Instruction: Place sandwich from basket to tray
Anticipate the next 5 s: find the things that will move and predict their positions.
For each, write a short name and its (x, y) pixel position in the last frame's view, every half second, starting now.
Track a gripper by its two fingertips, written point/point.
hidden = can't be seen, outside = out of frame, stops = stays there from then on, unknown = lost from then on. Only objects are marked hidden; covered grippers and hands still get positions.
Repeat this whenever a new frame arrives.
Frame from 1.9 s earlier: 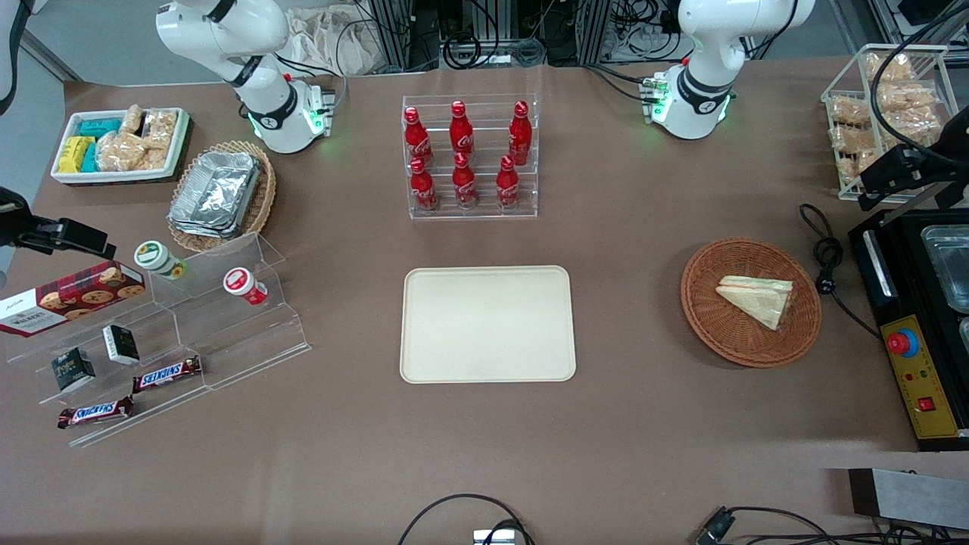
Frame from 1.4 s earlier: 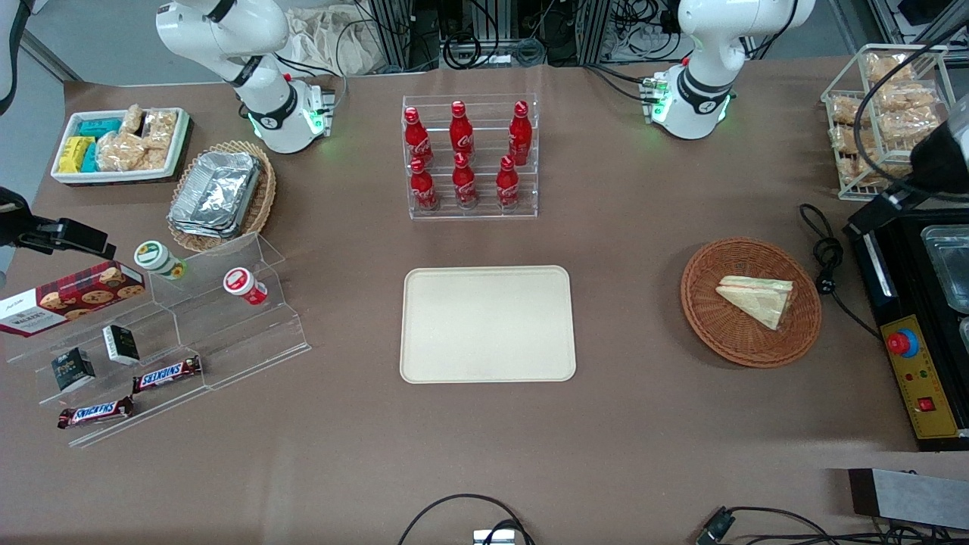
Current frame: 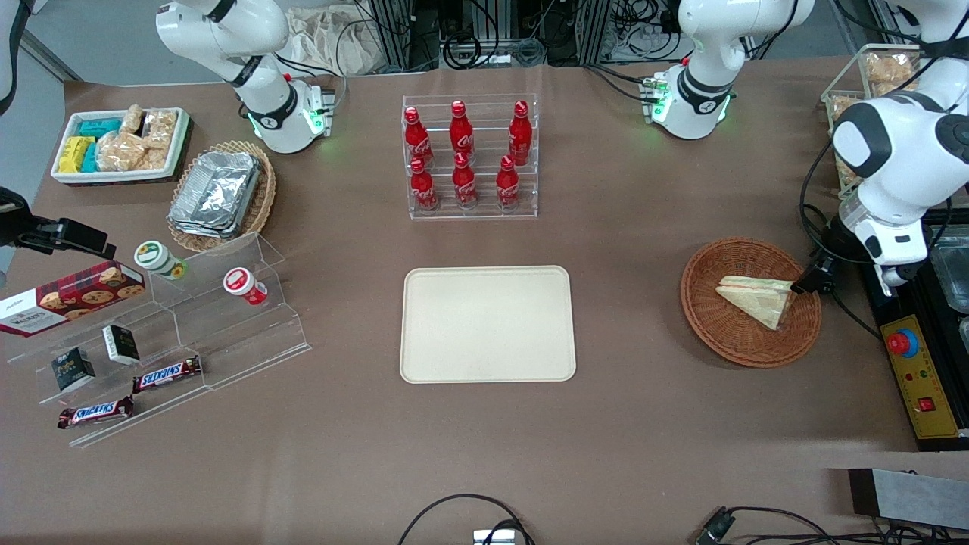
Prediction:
triangular wrapped sandwich: (759, 298) (759, 298) (756, 298) (756, 298) (756, 298) (756, 298) (756, 299) (756, 301) (761, 296) (743, 286) (682, 291)
gripper: (796, 290)/(813, 259) (795, 298)/(807, 267) (780, 308)/(790, 277) (781, 309)/(791, 279) (774, 309)/(785, 279) (755, 310)/(771, 282) (756, 309)/(771, 286) (761, 303)/(765, 297) (764, 303)/(768, 299) (753, 281)/(760, 279) (685, 285)/(693, 283)

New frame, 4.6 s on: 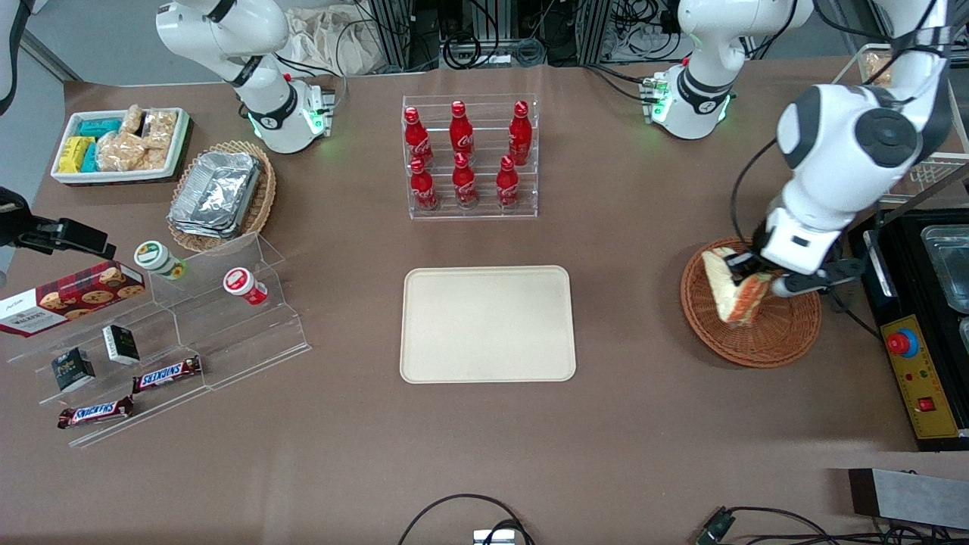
triangular wrapped sandwich: (734, 285) (669, 292) (616, 308) (579, 316) (552, 320) (539, 319) (535, 316) stops
gripper: (736, 282)/(743, 280) (671, 288)/(678, 286) (615, 297)/(623, 296) (578, 304)/(586, 303) (546, 311)/(553, 309) (535, 314)/(542, 313) (528, 309)/(534, 308) (525, 312)/(540, 310) (515, 320)/(555, 314) (524, 328)/(566, 319) (575, 335)/(622, 318)

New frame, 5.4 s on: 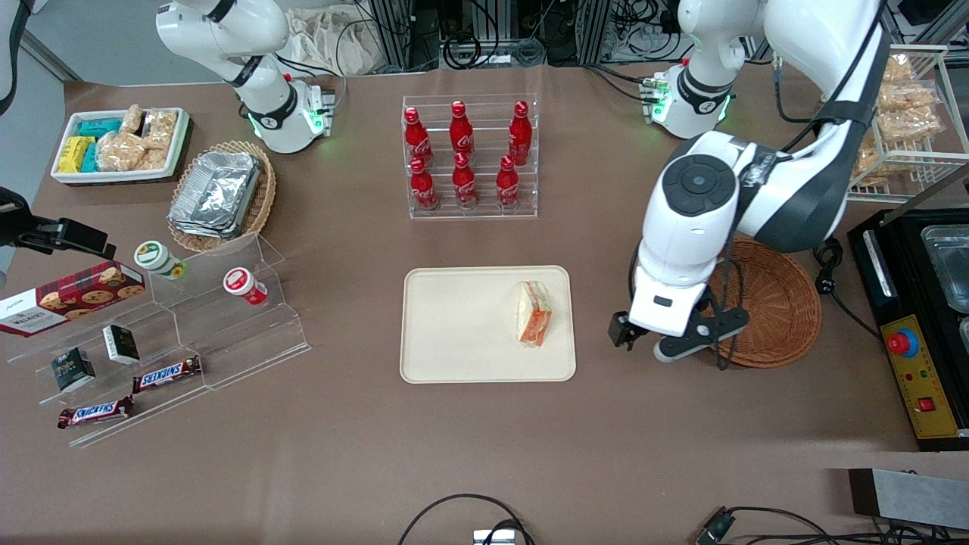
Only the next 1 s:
gripper: (628, 346)/(676, 325) (664, 340)/(715, 320) (757, 322)/(813, 309)

